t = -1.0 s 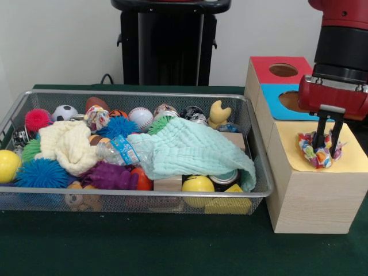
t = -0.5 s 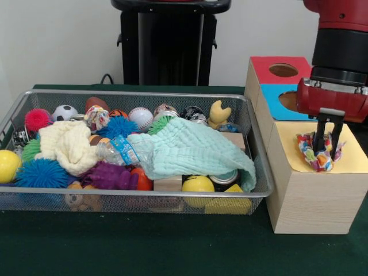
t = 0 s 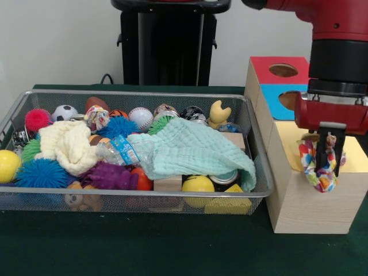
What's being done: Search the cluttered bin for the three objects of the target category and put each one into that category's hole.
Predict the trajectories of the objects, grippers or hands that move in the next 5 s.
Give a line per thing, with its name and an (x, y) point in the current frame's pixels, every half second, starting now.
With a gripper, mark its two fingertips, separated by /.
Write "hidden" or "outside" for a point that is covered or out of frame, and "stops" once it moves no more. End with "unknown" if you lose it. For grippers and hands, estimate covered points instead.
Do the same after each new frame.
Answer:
colorful patterned cloth: (320, 164) (319, 179) (320, 176) (319, 171) (317, 163) (304, 145) (304, 137) (308, 137) (313, 139) stops
gripper: (321, 176)/(321, 176) (321, 191)/(321, 191) (322, 187)/(322, 187) (321, 181)/(321, 181) (320, 169)/(320, 169) (307, 152)/(307, 152) (306, 145)/(306, 145) (309, 145)/(309, 145) (313, 148)/(313, 148) (313, 152)/(313, 152) (313, 156)/(313, 156)

